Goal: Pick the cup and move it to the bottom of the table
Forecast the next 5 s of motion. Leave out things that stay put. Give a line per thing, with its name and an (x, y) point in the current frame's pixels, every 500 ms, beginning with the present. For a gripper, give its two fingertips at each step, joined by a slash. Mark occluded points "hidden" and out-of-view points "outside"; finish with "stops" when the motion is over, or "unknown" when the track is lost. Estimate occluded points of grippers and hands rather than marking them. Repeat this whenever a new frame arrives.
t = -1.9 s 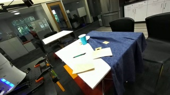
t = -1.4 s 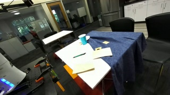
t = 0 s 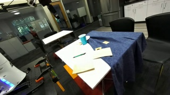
blue plastic cup: (83, 39) (83, 39) (83, 39) (83, 39) (83, 39) (83, 39) (83, 40) (83, 39) (83, 39) (83, 38) (75, 36)
gripper: (59, 18)/(57, 18) (64, 22)/(61, 21) (70, 25)/(66, 25) (77, 30)/(73, 29) (82, 32)/(78, 32) (85, 34)/(82, 34) (87, 36)/(83, 36) (86, 39)/(84, 39) (85, 41)/(85, 41) (85, 38)/(85, 38) (80, 32)/(79, 32)

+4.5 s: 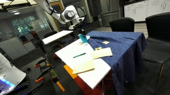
blue plastic cup: (83, 38) (75, 36) (66, 34) (58, 34) (56, 39) (56, 42) (58, 45) (60, 47) stops
gripper: (85, 37)/(85, 37) (79, 32)/(79, 32) (69, 29)/(69, 29) (62, 33)/(61, 33) (59, 38)/(59, 38) (59, 41)/(59, 41) (62, 44)/(61, 44) (64, 46)/(63, 46) (65, 46)/(62, 46) (66, 42)/(60, 43) (64, 36)/(59, 38)

